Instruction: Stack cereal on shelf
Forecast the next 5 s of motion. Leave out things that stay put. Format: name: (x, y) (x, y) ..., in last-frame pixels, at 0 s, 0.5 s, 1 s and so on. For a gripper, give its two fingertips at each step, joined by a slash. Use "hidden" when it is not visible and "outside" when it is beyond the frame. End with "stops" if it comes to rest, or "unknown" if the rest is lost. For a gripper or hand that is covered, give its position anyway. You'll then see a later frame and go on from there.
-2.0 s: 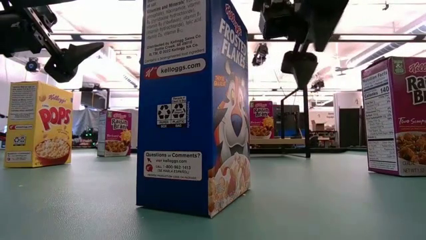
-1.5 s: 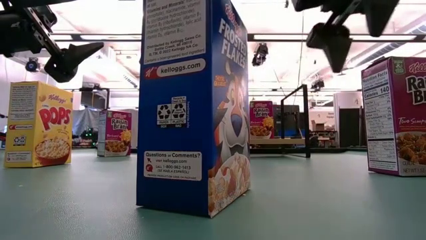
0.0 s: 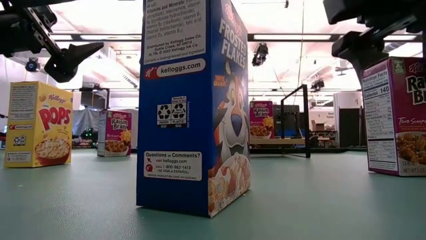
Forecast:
purple Raisin Bran box: (404, 117) (403, 117) (401, 117) (337, 98) (293, 90) (278, 96) (273, 106) (274, 115) (273, 116) stops
robot's right gripper: outside/(372, 97) (421, 81)/(377, 95) (410, 84)/(380, 93) (345, 63)/(331, 70) (287, 81)/(283, 80) (271, 86)/(270, 85) (269, 100)/(267, 97) (270, 105)/(267, 102) (269, 107)/(266, 104) (267, 106)/(266, 104) (263, 101)/(262, 101)

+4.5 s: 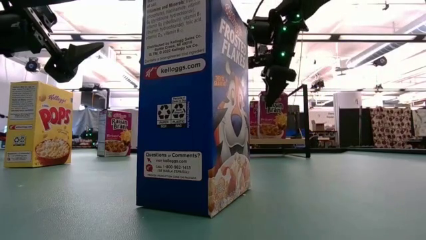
robot's right gripper: (267, 106)/(266, 104) (263, 101)/(262, 101) (264, 113)/(263, 111) (260, 108)/(259, 106) (261, 108)/(260, 106) (261, 107)/(260, 105) (259, 105)/(259, 104) (255, 92)/(255, 92) (246, 70)/(248, 75) (243, 57)/(245, 65) (239, 43)/(230, 53)

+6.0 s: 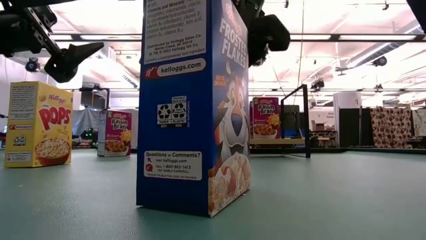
robot's right gripper: (226, 85)/(210, 83) (229, 89)/(211, 87) (224, 82)/(211, 82) (223, 77)/(211, 79) (222, 80)/(212, 80) (225, 74)/(211, 79) (233, 84)/(208, 87) (239, 96)/(212, 96) (234, 100)/(214, 99) (223, 98)/(212, 98) (221, 101)/(212, 98)

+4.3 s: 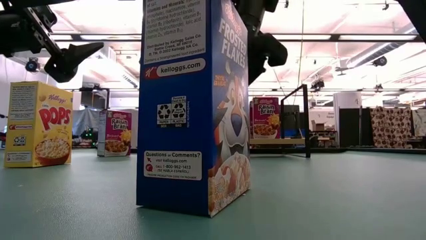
robot's right gripper: (230, 101)/(216, 101) (221, 101)/(212, 99) (213, 88)/(205, 86) (203, 79)/(200, 76) (205, 81)/(205, 80) (209, 84)/(211, 84) (206, 92)/(208, 91) (204, 90)/(205, 90) (200, 95)/(202, 95) (198, 96)/(201, 96) (199, 88)/(202, 87)

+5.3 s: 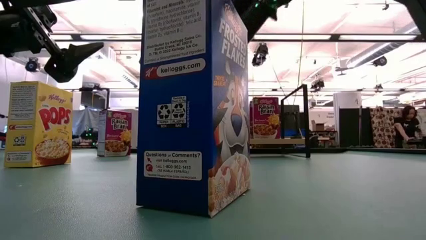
blue Frosted Flakes box: (195, 101) (195, 101) (195, 101) (195, 101) (195, 101) (195, 101) (196, 101) (195, 96) (193, 88) (211, 92) (227, 99)
robot's right gripper: (209, 71)/(212, 74) (232, 58)/(232, 67) (254, 32)/(233, 42) outside outside (243, 27)/(172, 35) (240, 56)/(172, 60) (211, 58)/(181, 63) (183, 55)/(176, 62) (212, 74)/(210, 78) (224, 89)/(224, 91)

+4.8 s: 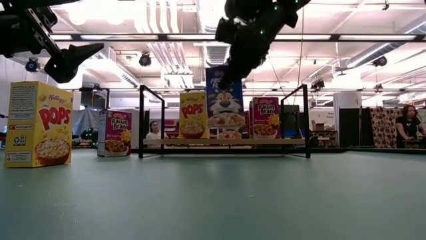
blue Frosted Flakes box: (225, 97) (229, 103) (228, 111) (229, 115) stops
robot's right gripper: (221, 86)/(220, 88) (226, 91)/(228, 93) (226, 101)/(227, 101) (226, 106)/(227, 105) (227, 106)/(228, 105) (226, 106)/(227, 105) (226, 99)/(227, 98) stops

